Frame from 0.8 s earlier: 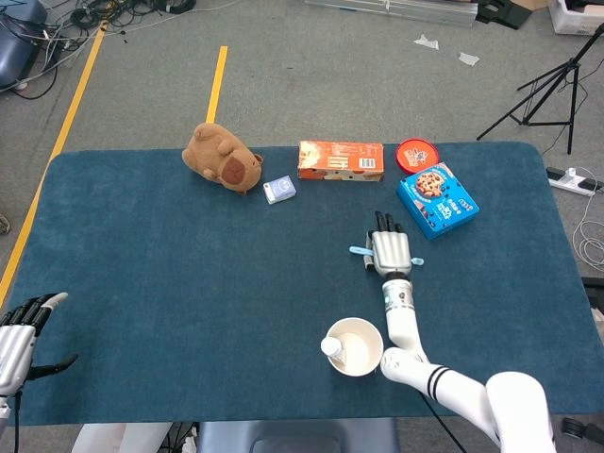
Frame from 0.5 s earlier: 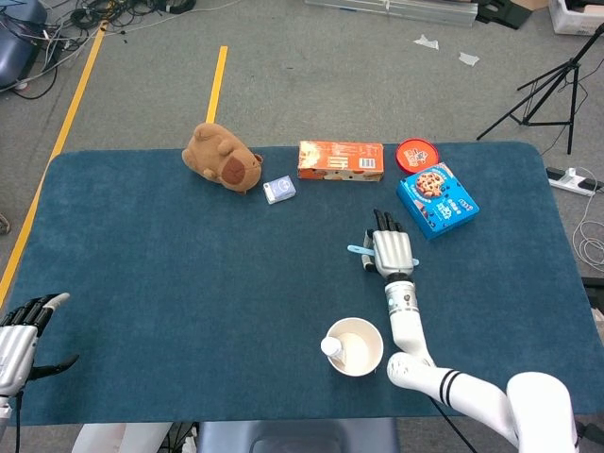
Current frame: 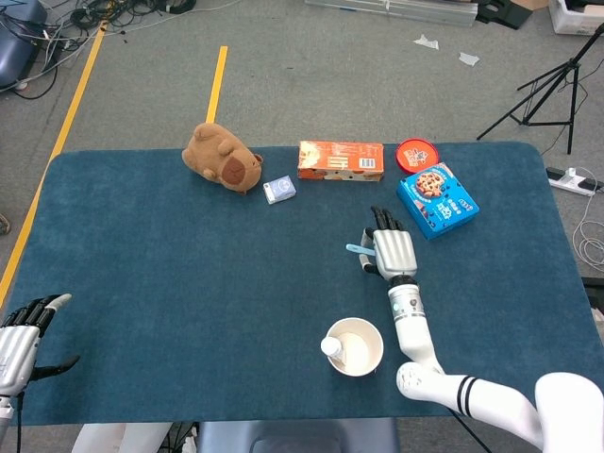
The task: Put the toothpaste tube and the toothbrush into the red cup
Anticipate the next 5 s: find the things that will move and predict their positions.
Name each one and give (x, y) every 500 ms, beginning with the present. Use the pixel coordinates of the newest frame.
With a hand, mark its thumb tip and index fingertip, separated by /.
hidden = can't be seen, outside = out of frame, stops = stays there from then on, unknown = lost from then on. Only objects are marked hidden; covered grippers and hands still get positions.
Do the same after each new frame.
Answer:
light blue toothbrush: (379, 254) (372, 253) (368, 260) (366, 278) (365, 309) (357, 323) (351, 327) (352, 328) (357, 332) (360, 337) (349, 336)
right robot hand: (362, 254)/(363, 245) (357, 254)/(357, 245) (356, 262)/(356, 252) (357, 281)/(356, 270) (358, 311)/(354, 300) (352, 325)/(347, 314) (347, 330)/(340, 319) (351, 330)/(346, 320) (357, 333)/(353, 322) (360, 336)/(357, 325) (359, 338)/(352, 321)

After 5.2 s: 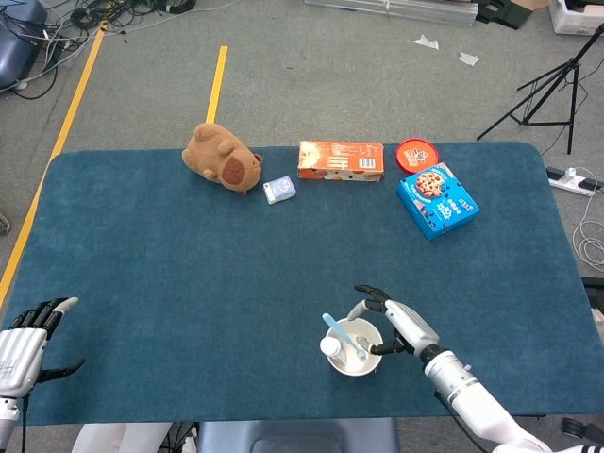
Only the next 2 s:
right robot hand: (359, 338)/(349, 319) (359, 338)/(348, 311) (376, 330)/(364, 293) (441, 309)/(433, 268) (482, 315)/(478, 275)

